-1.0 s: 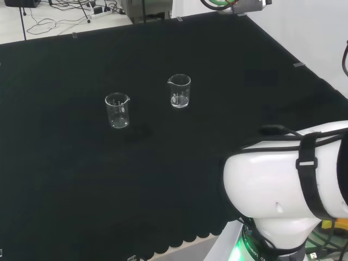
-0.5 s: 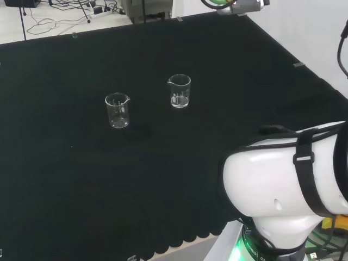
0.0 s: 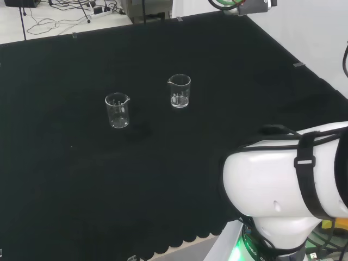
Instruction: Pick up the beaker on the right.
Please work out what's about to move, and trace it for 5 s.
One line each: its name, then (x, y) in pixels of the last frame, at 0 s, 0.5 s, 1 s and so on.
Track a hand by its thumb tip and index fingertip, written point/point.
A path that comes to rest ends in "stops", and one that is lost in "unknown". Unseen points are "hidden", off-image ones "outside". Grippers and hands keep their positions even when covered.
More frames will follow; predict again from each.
white and black robot hand: outside outside (185, 30)/(192, 9) (188, 55)/(191, 33) (185, 67)/(187, 44) (185, 76)/(188, 55) (187, 83)/(192, 63) (184, 88)/(190, 67) (182, 90)/(189, 67) (182, 91)/(187, 68) (180, 91)/(182, 66)

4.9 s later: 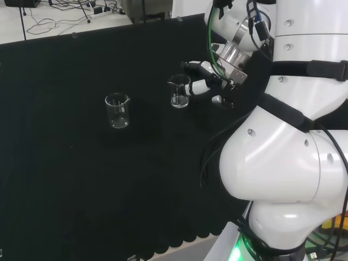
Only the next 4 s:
white and black robot hand: (180, 90)/(182, 65) (178, 95)/(182, 70) (177, 94)/(179, 70) (176, 95)/(179, 71) (175, 97)/(178, 72) (174, 96)/(177, 72) (173, 95)/(175, 75) (172, 95)/(171, 79) (171, 95)/(170, 80)

